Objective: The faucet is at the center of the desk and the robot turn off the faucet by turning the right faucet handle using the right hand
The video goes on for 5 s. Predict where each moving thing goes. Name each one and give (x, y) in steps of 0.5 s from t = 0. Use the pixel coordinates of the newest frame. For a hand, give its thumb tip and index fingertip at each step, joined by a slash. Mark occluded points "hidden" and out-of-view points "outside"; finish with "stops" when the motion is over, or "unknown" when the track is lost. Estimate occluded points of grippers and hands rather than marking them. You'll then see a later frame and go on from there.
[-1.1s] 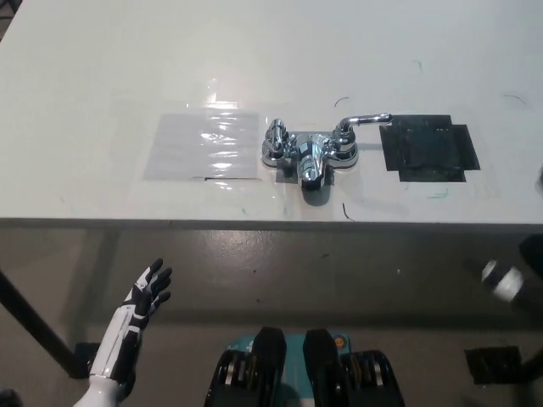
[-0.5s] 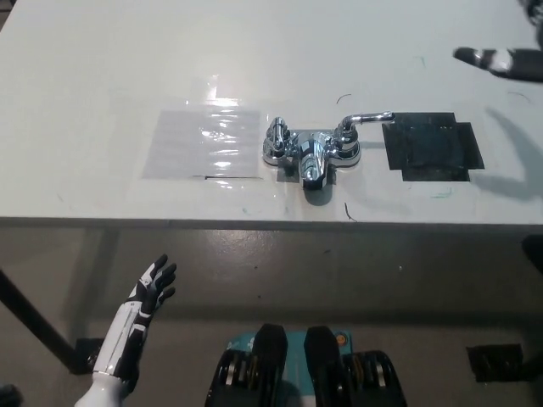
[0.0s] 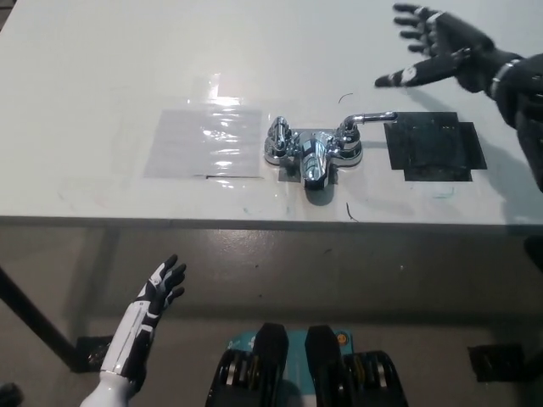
chrome faucet lever handle: (362, 122) (362, 122) (362, 122) (362, 122) (362, 122) (362, 122) (361, 122) (355, 122) (352, 124) (348, 127) (344, 129)
left robot hand: (162, 284)/(175, 256) (165, 286)/(179, 257) (165, 286)/(180, 256) (167, 285)/(181, 256) (167, 286)/(182, 256) (169, 285)/(182, 254) (171, 286)/(183, 252) (181, 288)/(185, 249) (183, 286)/(185, 247) stops
right robot hand: (376, 83)/(394, 7) (374, 138)/(379, 68) (358, 144)/(364, 78) (347, 127)/(359, 65) (340, 130)/(352, 70) (341, 136)/(353, 77) (339, 134)/(352, 78) (332, 133)/(347, 79) (329, 138)/(341, 84) (324, 150)/(331, 93) (314, 151)/(325, 93)

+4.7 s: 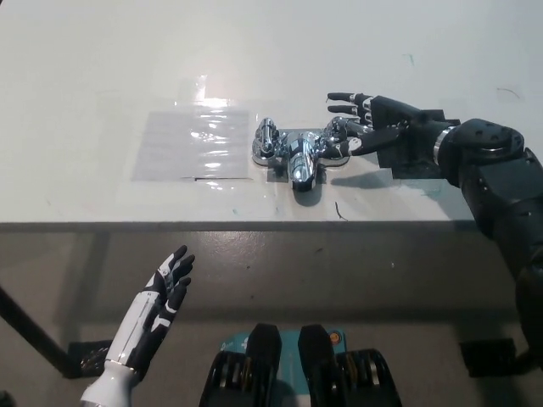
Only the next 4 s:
chrome faucet lever handle: (347, 128) (341, 129) (337, 130) (335, 131) (330, 132) (323, 132) (323, 132) (345, 132) (348, 132)
left robot hand: (182, 285)/(185, 247) (181, 281)/(184, 243) (180, 278)/(184, 240) (178, 276)/(184, 238) (176, 274)/(182, 235) (174, 272)/(180, 233) stops
right robot hand: (321, 153)/(327, 96) (310, 149)/(323, 92) (300, 143)/(323, 87) (291, 137)/(331, 84) (280, 131)/(335, 81) (265, 127)/(333, 80) (261, 125)/(337, 82) (297, 47)/(396, 16) (392, 56)/(517, 0)

